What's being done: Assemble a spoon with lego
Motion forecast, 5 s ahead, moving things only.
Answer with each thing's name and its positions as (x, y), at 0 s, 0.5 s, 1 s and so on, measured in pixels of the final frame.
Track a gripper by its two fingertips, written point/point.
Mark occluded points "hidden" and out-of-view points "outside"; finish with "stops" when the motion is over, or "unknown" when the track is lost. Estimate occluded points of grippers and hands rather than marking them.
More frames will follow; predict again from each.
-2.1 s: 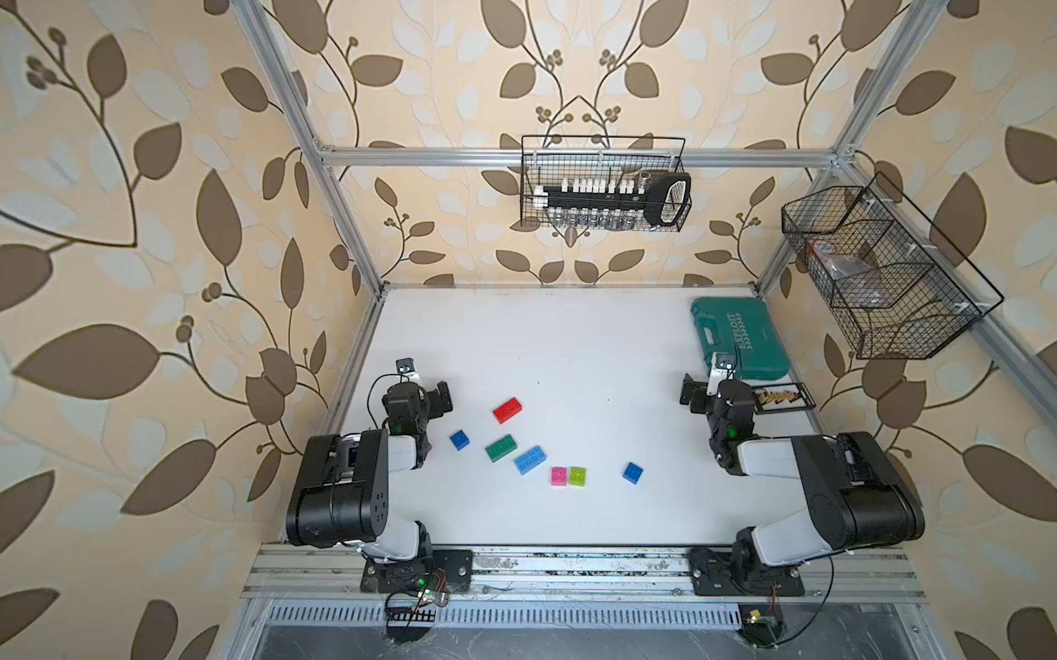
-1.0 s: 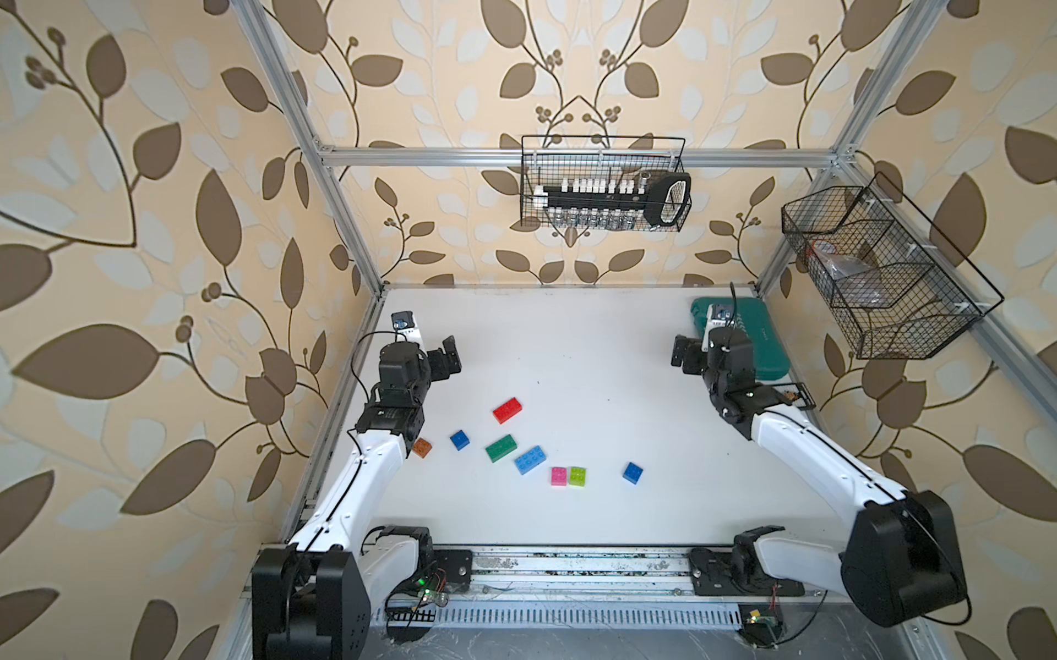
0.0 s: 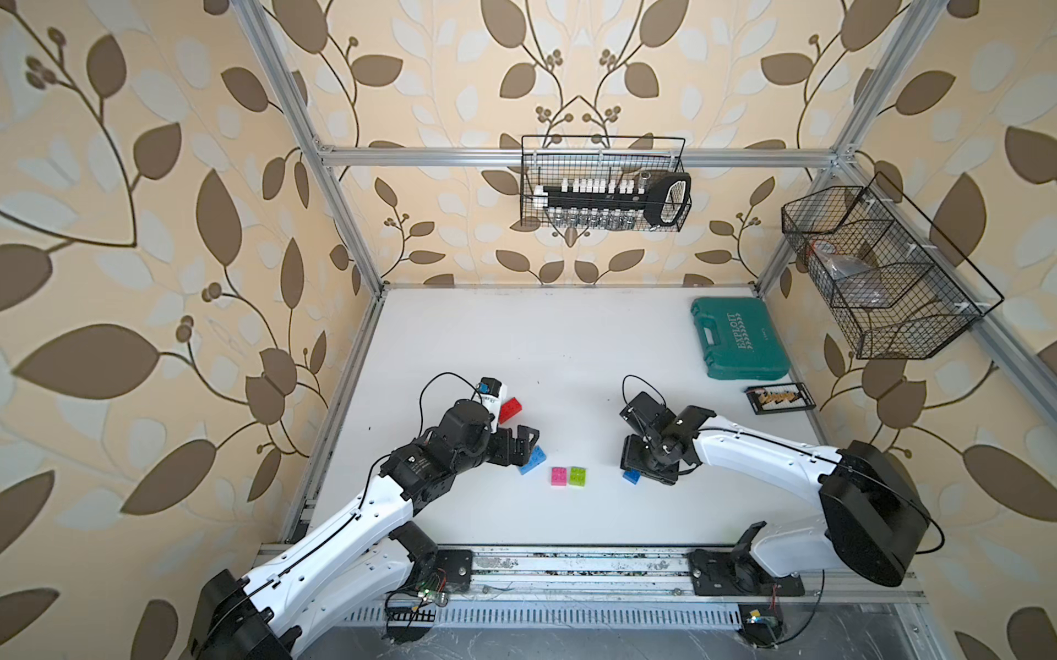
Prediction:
small dark blue lego brick: (633, 474) (628, 467) (616, 449) (603, 432) (603, 432) hidden hidden hidden hidden hidden hidden
robot's right gripper: (624, 465)/(651, 474) (628, 470)/(647, 476) (611, 446)/(622, 447) (596, 429)/(610, 429) (591, 429)/(612, 428) (575, 468)/(597, 466) (572, 473)/(593, 471) (582, 470)/(596, 469) (577, 471)/(602, 467) stops

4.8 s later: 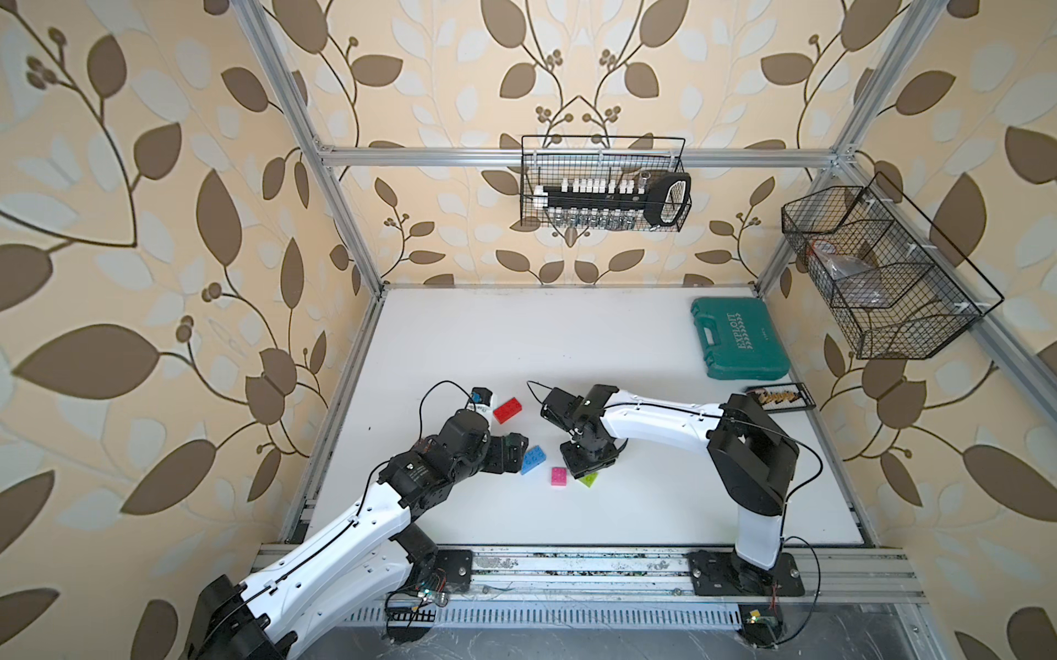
lime green lego brick: (588, 475) (588, 477) (601, 460) (606, 442) (609, 428) (607, 429) stops
robot's left gripper: (485, 437)/(526, 441) (485, 437)/(526, 441) (495, 441)/(534, 449) (506, 442)/(541, 460) stops
robot's right gripper: (576, 474)/(595, 467) (582, 481)/(596, 474) (594, 466)/(605, 462) (610, 435)/(621, 434) (602, 428)/(613, 427) stops

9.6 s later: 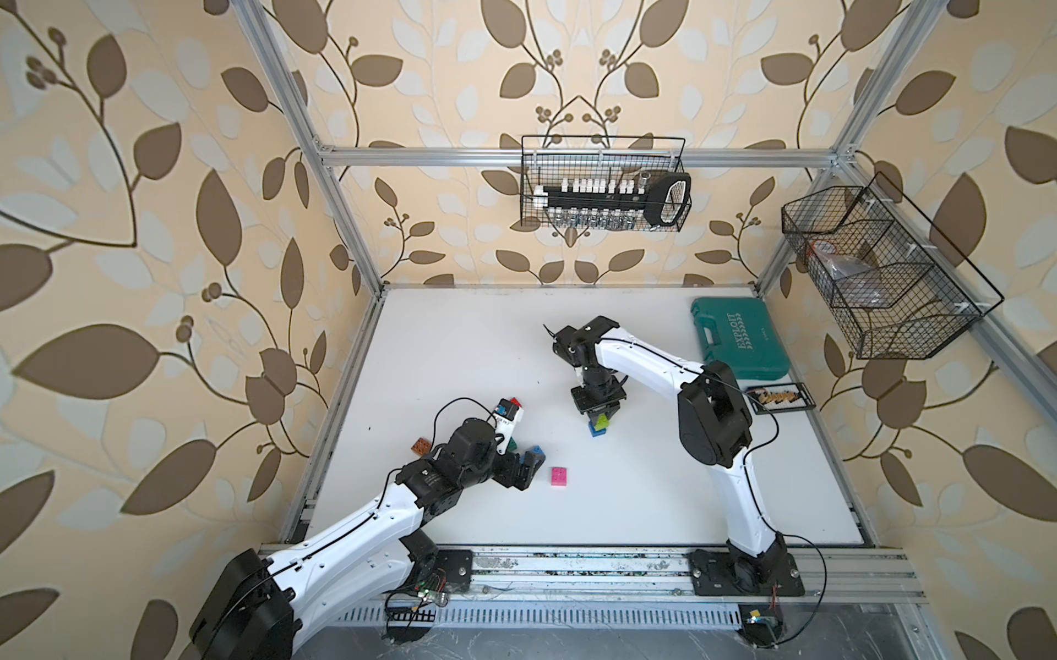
pink lego brick: (558, 477) (558, 477) (558, 477) (558, 477) (558, 477) (559, 477) (560, 477) (563, 478) (563, 479) (581, 453) (607, 427)
robot's left gripper: (507, 439)/(542, 458) (507, 439)/(542, 458) (507, 439)/(542, 458) (507, 439)/(542, 458) (498, 437)/(536, 452) (484, 437)/(522, 450) (484, 439)/(522, 452) (484, 440)/(522, 453) (484, 441)/(523, 454) (488, 444)/(526, 458) (501, 450)/(536, 468)
robot's right gripper: (595, 423)/(605, 419) (594, 426)/(604, 422) (597, 431)/(608, 428) (591, 433)/(612, 428) (580, 423)/(604, 417) (552, 464)/(575, 459) (552, 472)/(571, 468) (555, 475)/(570, 471) (555, 476)/(569, 473) (571, 462)/(582, 459) (605, 418)/(617, 416)

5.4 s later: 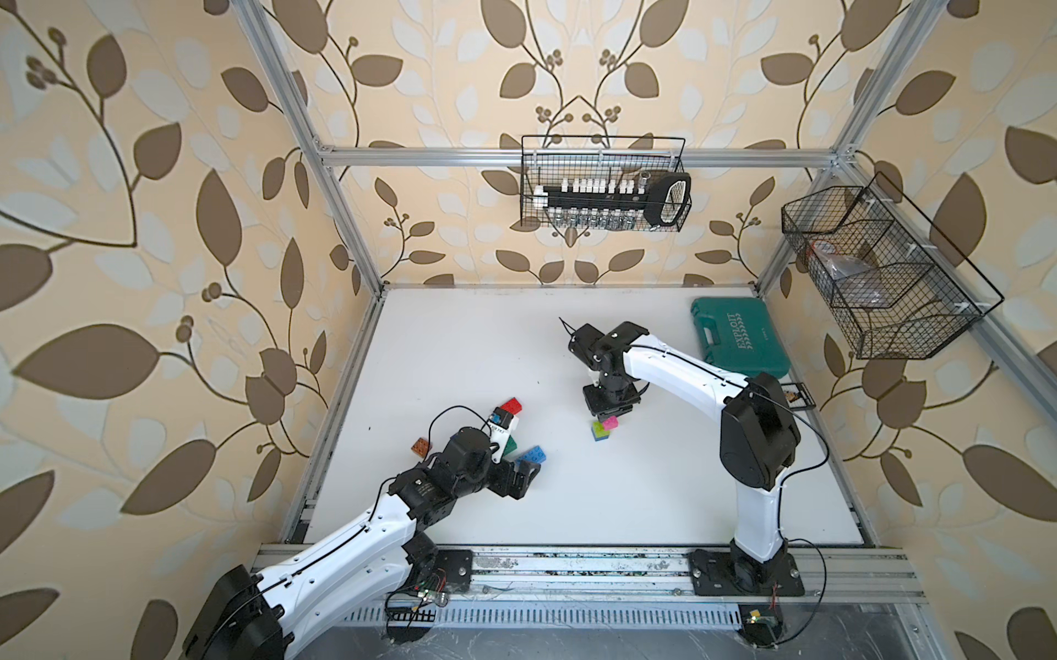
robot's left gripper: (503, 449)/(538, 467) (503, 449)/(538, 467) (503, 449)/(538, 467) (503, 448)/(538, 466) (503, 448)/(538, 466) (502, 447)/(537, 465) (474, 429)/(514, 434) (447, 424)/(486, 413) (451, 435)/(489, 423) (448, 447)/(486, 433) (451, 447)/(488, 433)
robot's right gripper: (602, 419)/(613, 416) (597, 418)/(608, 415) (597, 420)/(608, 417) (596, 423)/(607, 420) (596, 425)/(607, 422) (591, 430)/(614, 424) (583, 405)/(608, 398) (540, 432)/(563, 420) (525, 441)/(550, 430) (519, 466)/(545, 453) (525, 464)/(548, 453)

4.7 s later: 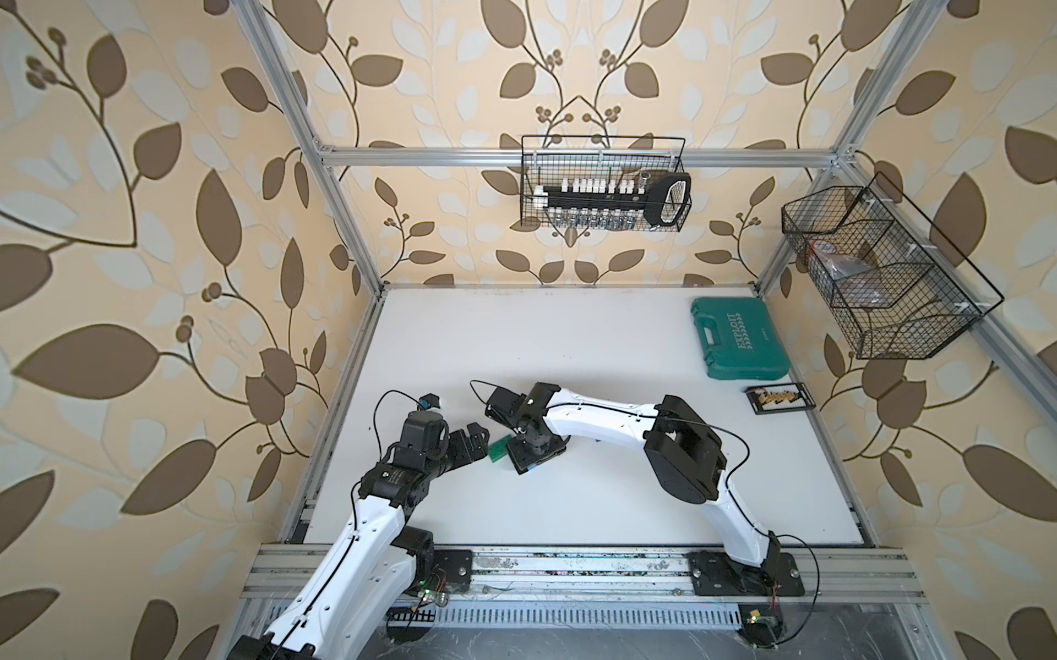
robot's left gripper: (449, 447)/(486, 433) (455, 445)/(492, 434) (504, 448)/(539, 463) (518, 443)/(550, 466) stops
robot's right gripper: (522, 467)/(547, 454) (530, 453)/(554, 442) (583, 411)/(610, 405) (593, 420)/(619, 414) (591, 426)/(616, 421) stops

